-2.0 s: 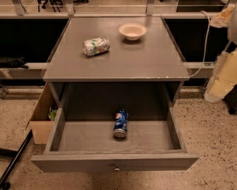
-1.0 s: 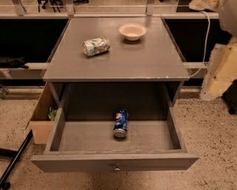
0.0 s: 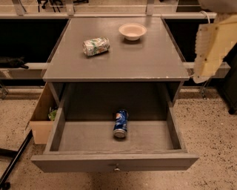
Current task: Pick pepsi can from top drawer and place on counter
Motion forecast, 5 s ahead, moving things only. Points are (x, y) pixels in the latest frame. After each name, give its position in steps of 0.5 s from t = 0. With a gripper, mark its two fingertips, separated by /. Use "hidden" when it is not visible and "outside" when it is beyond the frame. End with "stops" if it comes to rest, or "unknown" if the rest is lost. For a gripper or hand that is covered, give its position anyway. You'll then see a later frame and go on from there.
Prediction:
robot gripper with yellow fingers: (176, 0)/(197, 81) (176, 0)/(197, 81) (176, 0)/(197, 81) (176, 0)/(197, 81) outside (221, 0)/(236, 89) (222, 0)/(236, 85) outside outside outside outside

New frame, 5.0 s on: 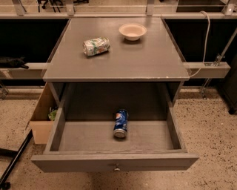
robot gripper with yellow fingers: outside (211, 0)/(234, 61) (211, 0)/(234, 61) (211, 0)/(235, 61) (211, 0)/(235, 61) (167, 0)/(212, 46) (146, 0)/(203, 37) (129, 0)/(191, 32) (111, 0)/(178, 27) (111, 0)/(180, 25) (113, 0)/(184, 46)

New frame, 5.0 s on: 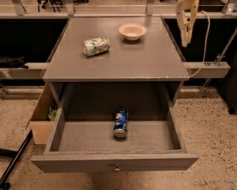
robot gripper with yellow fingers: (113, 0)/(184, 46) (109, 0)/(181, 41) (107, 0)/(181, 46) (107, 42)/(180, 81) (106, 50)/(178, 89) (104, 41)/(176, 84) (103, 36)/(174, 81) (102, 41)/(176, 84) (100, 61)/(165, 95) (91, 66)/(152, 96) (78, 76)/(131, 104)

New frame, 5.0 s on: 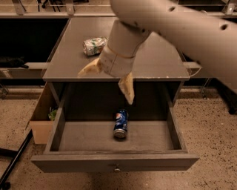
robot gripper with yellow fingers: (78, 76)/(131, 104) (79, 91)/(130, 120) (80, 92)/(130, 120) (95, 94)/(144, 122) (110, 96)/(158, 124) (105, 98)/(151, 126) (97, 100)/(140, 130) (97, 99)/(140, 130) (101, 98)/(143, 134) (102, 95)/(141, 134) (102, 95)/(140, 134)

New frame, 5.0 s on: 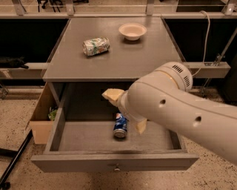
robot gripper with yellow fingers: (102, 95)/(140, 134) (102, 95)/(141, 133) (102, 93)/(140, 131) (101, 93)/(140, 125) (96, 93)/(139, 122) (95, 93)/(139, 122) (103, 96)/(146, 124) (98, 99)/(142, 126) (97, 99)/(141, 125) (94, 102)/(132, 125) (94, 104)/(130, 127)

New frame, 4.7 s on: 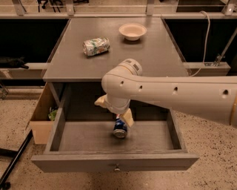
robot gripper with yellow fingers: (94, 103)/(131, 127) (93, 104)/(130, 127) (96, 104)/(133, 123) (98, 103)/(136, 120) (97, 105)/(135, 122) (99, 106)/(136, 125) (99, 108)/(136, 124) (98, 109)/(136, 123) (97, 112)/(137, 124) (99, 117)/(136, 128) (102, 119)/(133, 128)

